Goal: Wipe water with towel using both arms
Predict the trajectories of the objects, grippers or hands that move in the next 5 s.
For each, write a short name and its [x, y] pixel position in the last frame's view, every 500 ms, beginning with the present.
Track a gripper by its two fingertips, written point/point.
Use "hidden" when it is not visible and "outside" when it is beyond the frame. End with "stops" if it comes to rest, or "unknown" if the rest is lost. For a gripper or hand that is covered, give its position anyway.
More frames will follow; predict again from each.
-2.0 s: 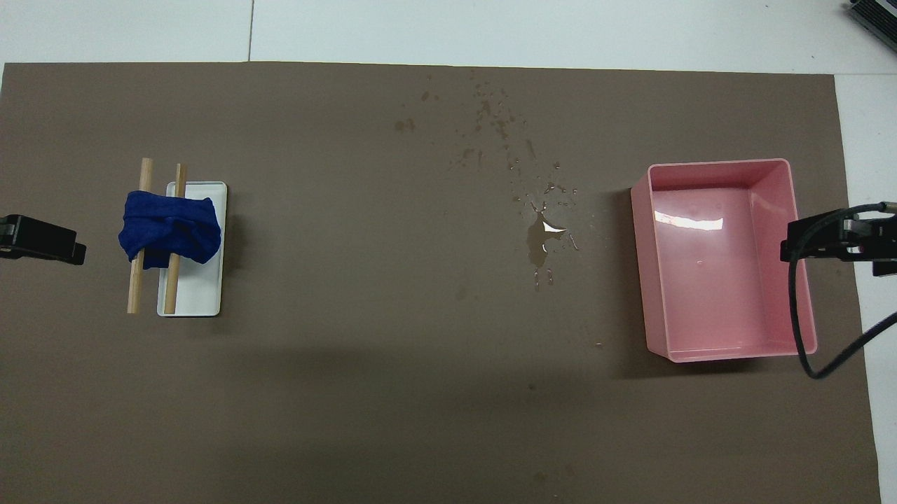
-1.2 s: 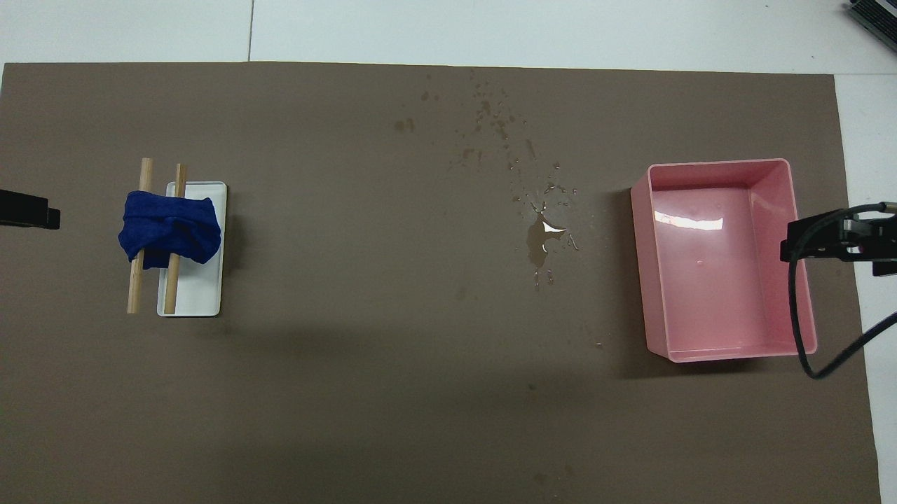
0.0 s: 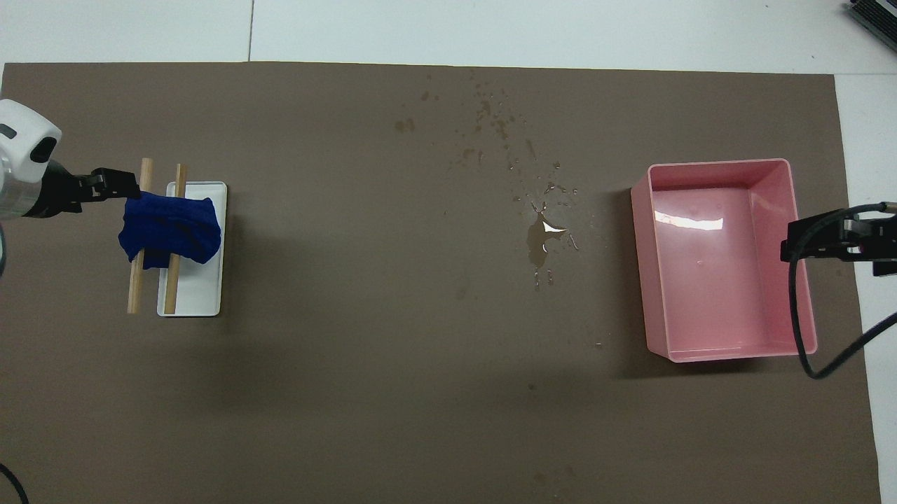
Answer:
blue towel: [170, 228] [170, 228] [170, 228] [171, 228] [167, 223] [194, 207] [255, 183] [291, 178] [358, 178] [409, 185] [433, 191]
robot's left gripper: [131, 192]/[75, 205] [155, 207]/[103, 220] [160, 212]/[115, 223] [134, 216]/[130, 217] [133, 216]/[129, 217] [155, 188]/[152, 191] [208, 156]/[208, 161] [249, 150]/[250, 156] [318, 151]/[319, 157] [368, 160]/[370, 166] [400, 164]/[401, 170]
robot's right gripper: [873, 266]/[786, 252] [873, 266]/[786, 252] [873, 266]/[786, 252] [873, 266]/[786, 252] [873, 266]/[786, 252] [873, 266]/[786, 252] [873, 266]/[786, 252] [874, 274]/[787, 260] [759, 270]/[695, 222] [584, 245]/[550, 170] [489, 234]/[476, 154]

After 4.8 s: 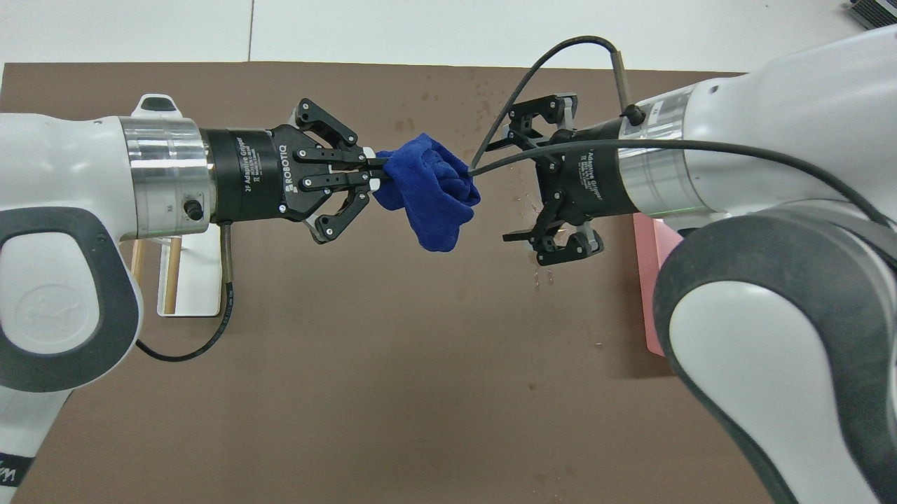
blue towel: [429, 189] [442, 196] [449, 196] [446, 190] [453, 192] [473, 201] [515, 210] [543, 214] [547, 226] [541, 254] [540, 277]
robot's left gripper: [392, 163]/[393, 169] [406, 167]/[407, 173] [428, 179]/[429, 185] [425, 174]/[426, 180] [424, 152]/[430, 177] [329, 87]/[355, 175] [235, 68]/[239, 151] [200, 126]/[157, 177] [161, 211]/[89, 213] [132, 235]/[55, 228] [116, 239]/[39, 234]
robot's right gripper: [509, 234]/[492, 154] [464, 226]/[458, 145] [448, 224]/[443, 151] [449, 196]/[449, 172] [461, 195]/[460, 177] [482, 205]/[477, 190] [523, 211]/[513, 202] [557, 208]/[547, 202] [552, 231]/[543, 225] [547, 258]/[536, 253] [546, 282]/[536, 278]

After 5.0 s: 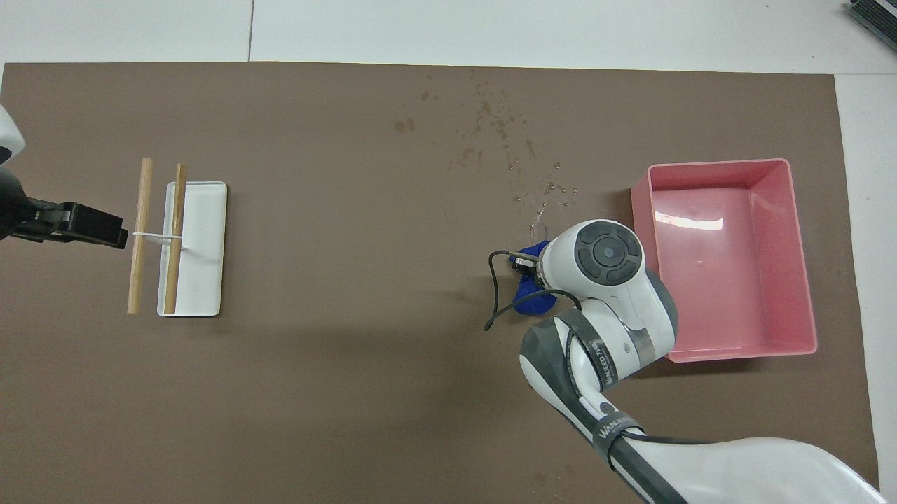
blue towel: [540, 279] [554, 228] [618, 224] [723, 255] [721, 272] [704, 283] stops
robot's right gripper: [547, 280]/[536, 277] [557, 227]/[546, 222] [624, 224]/[611, 219] [736, 257]/[722, 254] [725, 272]/[712, 270] [743, 273]/[698, 266] [809, 248]/[743, 238] [833, 243]/[756, 236] [831, 252]/[755, 243] [853, 256]/[773, 246] [854, 264]/[774, 254]

